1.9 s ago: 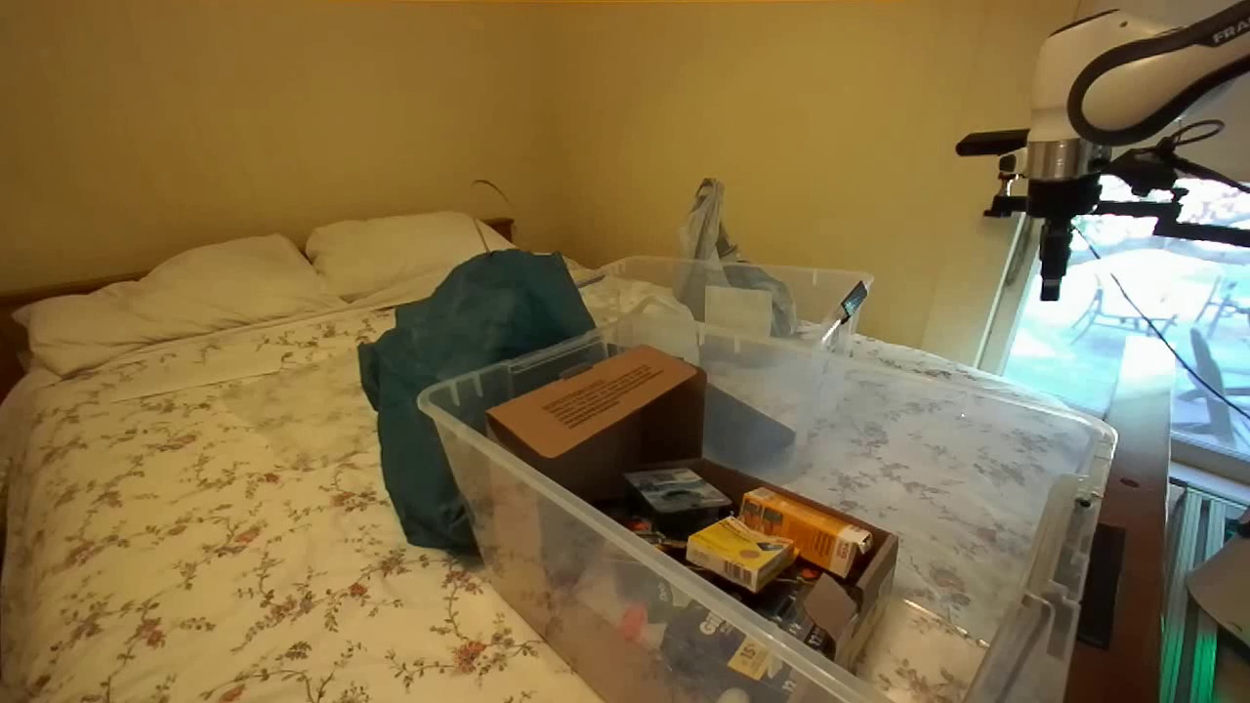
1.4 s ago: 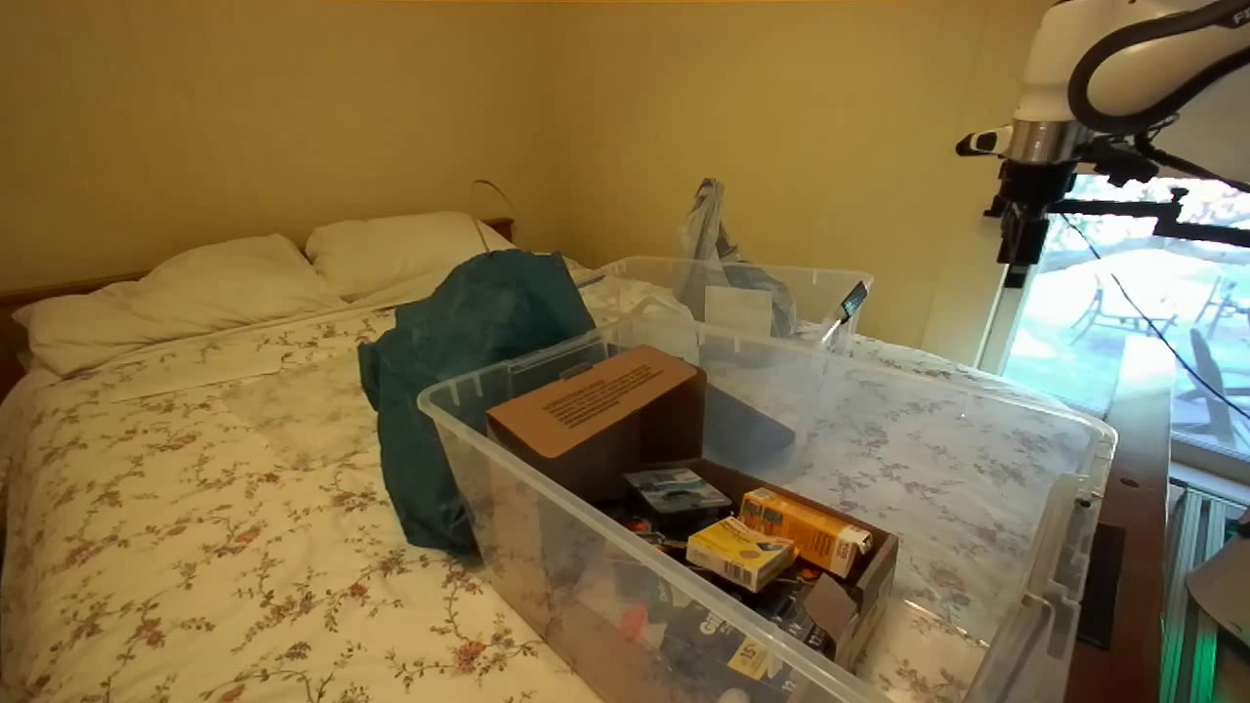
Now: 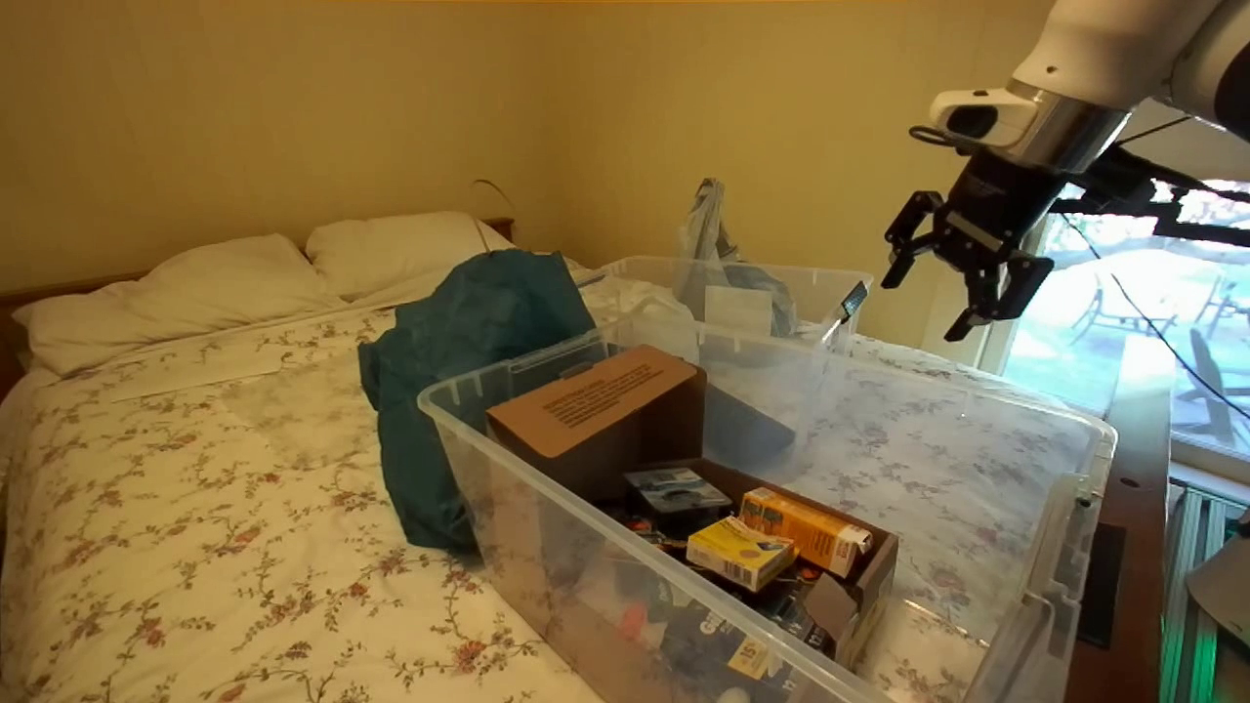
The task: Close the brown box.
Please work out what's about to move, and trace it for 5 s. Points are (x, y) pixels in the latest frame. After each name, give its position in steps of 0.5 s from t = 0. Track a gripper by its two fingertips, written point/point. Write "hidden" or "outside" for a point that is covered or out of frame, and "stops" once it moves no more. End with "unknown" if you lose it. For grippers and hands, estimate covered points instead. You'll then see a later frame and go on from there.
gripper: (889, 287)/(947, 335) (801, 280)/(861, 345) (694, 313)/(752, 375) (656, 295)/(711, 355) (655, 274)/(697, 340) (656, 273)/(686, 343) (656, 378)/(696, 443) (626, 360)/(656, 427) (611, 335)/(629, 399) (602, 327)/(608, 359) (605, 346)/(606, 350)

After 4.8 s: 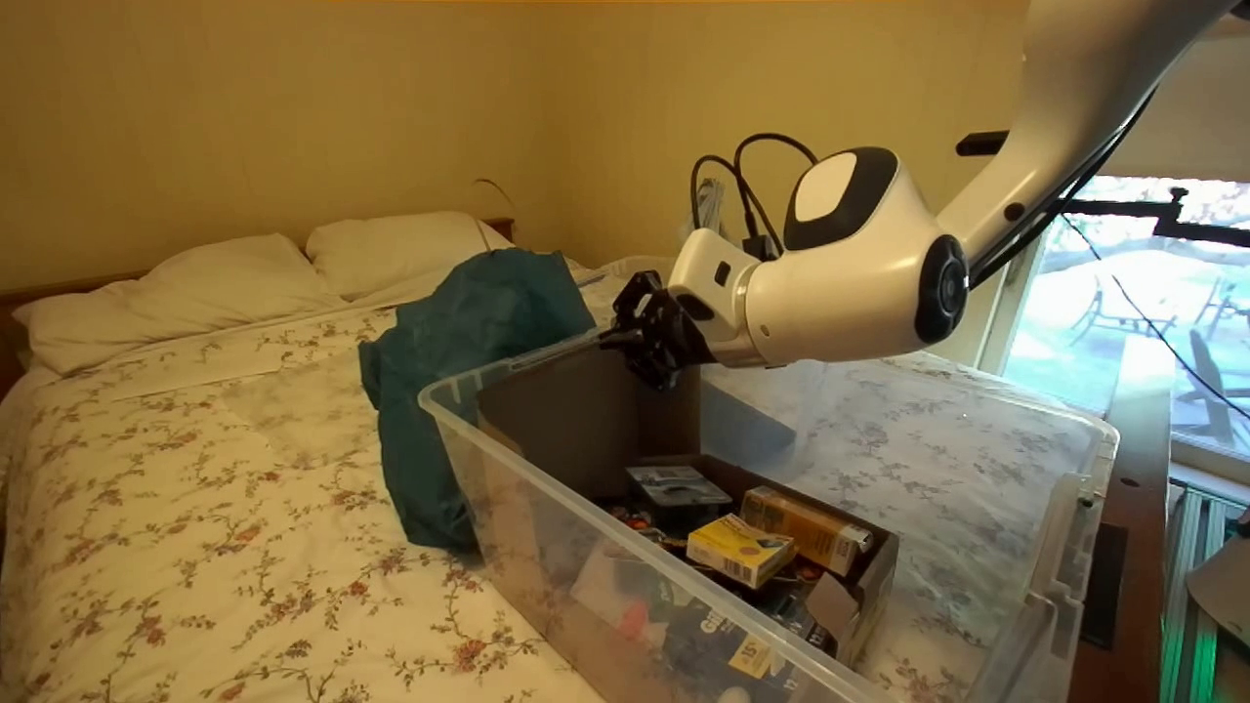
brown cardboard box: (674, 535) (686, 542) (717, 527) (749, 464) (761, 511) (771, 555) (766, 566) (763, 576) (766, 580) (742, 562) (711, 539)
small yellow carton: (740, 551) (737, 547) (777, 556) (844, 564) (874, 593) (902, 619) (899, 617) (899, 618) (907, 626) (894, 622) (879, 619)
long orange carton: (805, 529) (805, 528) (843, 540) (903, 547) (910, 553) (916, 558) (908, 552) (906, 550) (915, 560) (905, 553) (893, 547)
dark blue razor cartridge pack: (678, 492) (674, 495) (715, 482) (786, 468) (791, 491) (797, 512) (794, 516) (794, 522) (804, 531) (781, 524) (754, 516)
gripper: (602, 337)/(604, 346) (631, 357)/(632, 360) (714, 323)/(715, 326) (780, 188)/(781, 192) (809, 243)/(810, 247) (801, 342)/(804, 345) (804, 355)/(807, 358) (861, 444)/(865, 447) (886, 474)/(890, 477) (886, 485)/(934, 516) (863, 438)/(963, 505)

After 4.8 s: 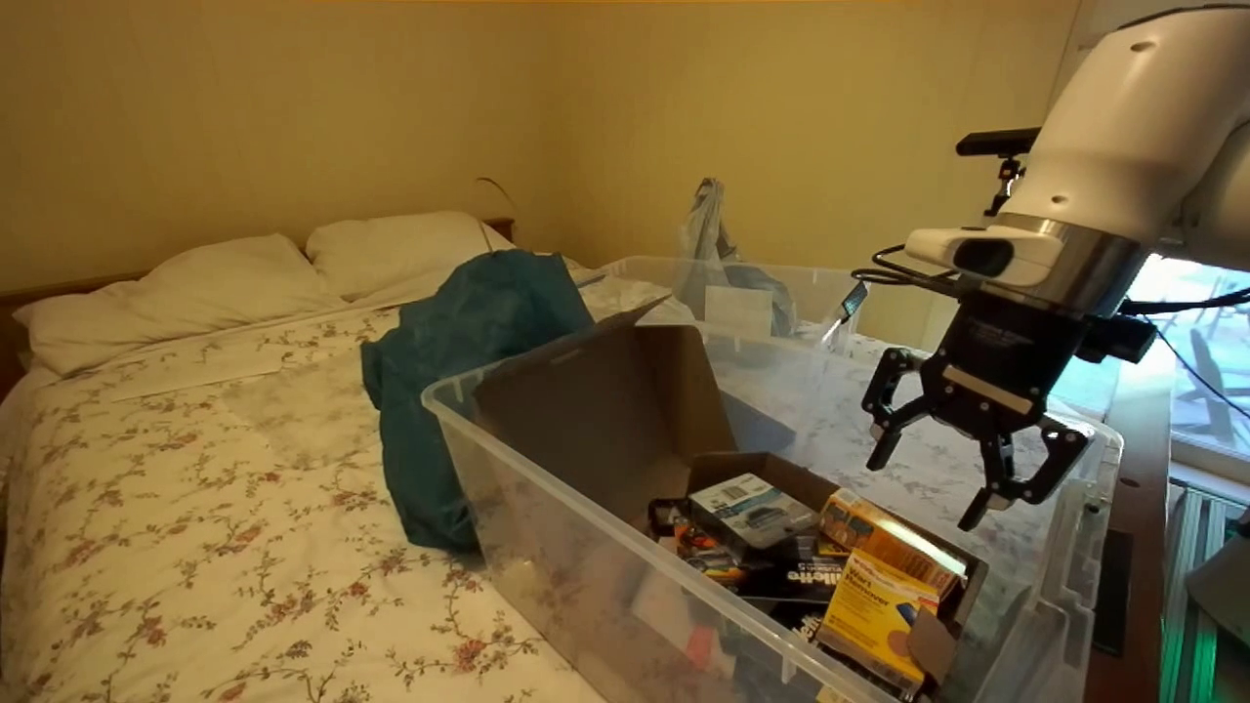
brown cardboard box: (711, 539) (711, 539) (711, 539) (711, 539) (711, 539) (711, 539) (711, 539) (711, 539) (711, 539) (711, 540) (681, 511)
small yellow carton: (879, 619) (879, 619) (879, 619) (879, 619) (879, 619) (879, 619) (879, 619) (879, 619) (879, 619) (879, 617) (847, 600)
long orange carton: (893, 547) (893, 547) (893, 547) (893, 547) (893, 547) (893, 547) (893, 547) (893, 547) (893, 547) (893, 545) (862, 529)
gripper: (877, 469)/(958, 522) (820, 378)/(904, 457) (759, 286)/(806, 365) (701, 288)/(746, 372) (663, 334)/(713, 415) (640, 326)/(686, 404) (607, 284)/(653, 350) (607, 317)/(653, 376) (563, 351)/(588, 386) (566, 364)/(570, 369) (555, 338)/(557, 341)

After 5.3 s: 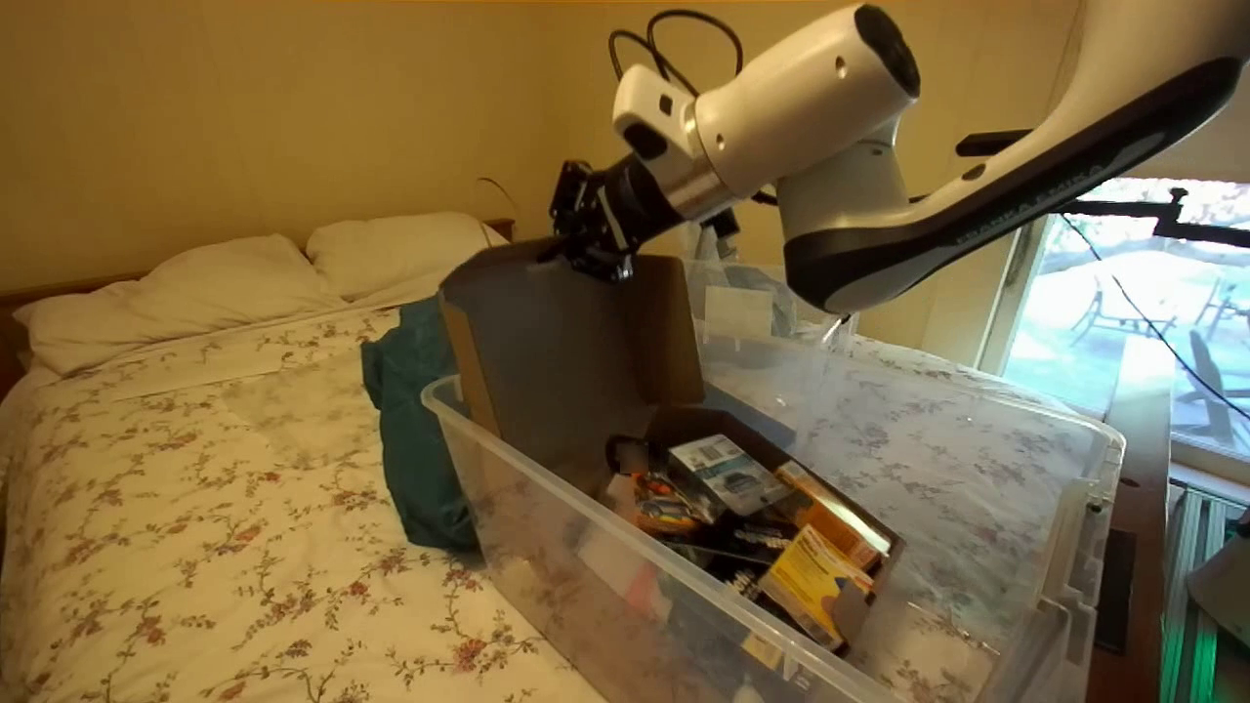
brown cardboard box: (650, 480) (629, 451) (687, 516) (696, 513) (701, 512) (714, 529) (727, 547) (706, 562) stops
small yellow carton: (814, 586) (767, 561) (803, 592) (807, 592) (810, 596) (814, 598) (818, 600) (796, 568) stops
long orange carton: (832, 516) (798, 498) (840, 535) (844, 537) (850, 539) (853, 540) (855, 541) (825, 511) stops
dark blue razor cartridge pack: (727, 480) (723, 484) (764, 521) (770, 523) (774, 525) (775, 526) (777, 527) (756, 504) stops
gripper: (540, 256)/(541, 259) (536, 188)/(537, 192) (587, 314)/(589, 316) (605, 297)/(607, 300) (612, 295)/(615, 297) (634, 329)/(636, 331) (680, 358)/(683, 360) (718, 410)/(721, 412) (742, 461)/(745, 463) (756, 504)/(758, 507) (758, 541)/(775, 565)

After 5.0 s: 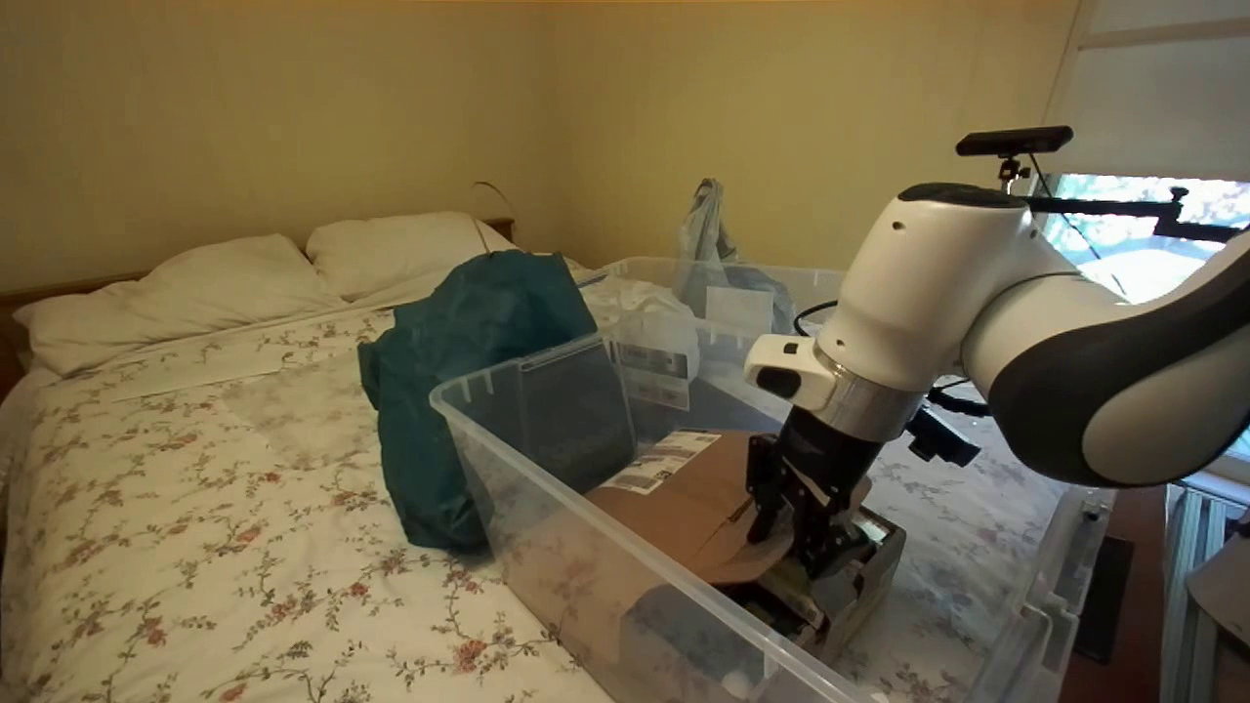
brown cardboard box: (703, 568) (705, 556) (707, 541) stops
gripper: (758, 541)/(775, 565) (786, 534)/(825, 593) (782, 432)/(821, 498) (748, 317)/(765, 391) (721, 303)/(713, 365) (723, 318)/(709, 378) (685, 315)/(700, 378) (669, 307)/(696, 367) (663, 322)/(713, 370) (637, 365)/(700, 410) (619, 364)/(679, 409)

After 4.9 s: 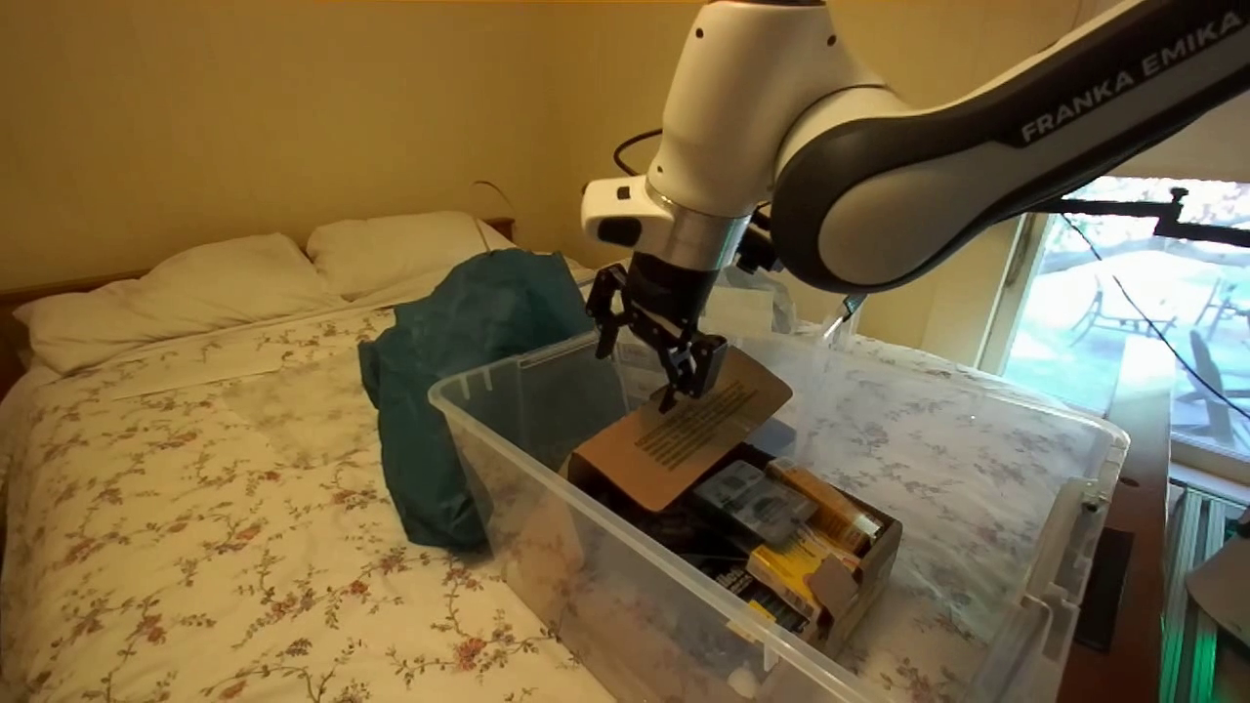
brown cardboard box: (707, 539) (707, 539) (707, 539) (707, 539) (707, 539) (707, 539) (703, 539) (703, 535) (700, 516) (740, 528) (777, 553)
small yellow carton: (799, 576) (799, 576) (799, 576) (799, 576) (799, 576) (799, 576) (799, 576) (799, 576) (804, 578) (830, 589) (861, 586)
long orange carton: (824, 508) (824, 508) (824, 508) (824, 508) (824, 508) (824, 508) (824, 508) (824, 508) (824, 508) (851, 522) (879, 535)
dark blue razor cartridge pack: (754, 506) (754, 506) (754, 506) (754, 506) (754, 506) (754, 506) (754, 506) (754, 506) (757, 507) (783, 514) (812, 519)
gripper: (606, 356)/(664, 405) (661, 348)/(729, 373) (666, 335)/(736, 353) (665, 346)/(730, 363) (667, 385)/(719, 399) (640, 372)/(693, 387) (647, 383)/(672, 390) (658, 383)/(660, 384) (664, 349)/(666, 349) (765, 335)/(767, 335) (839, 417)/(840, 417)

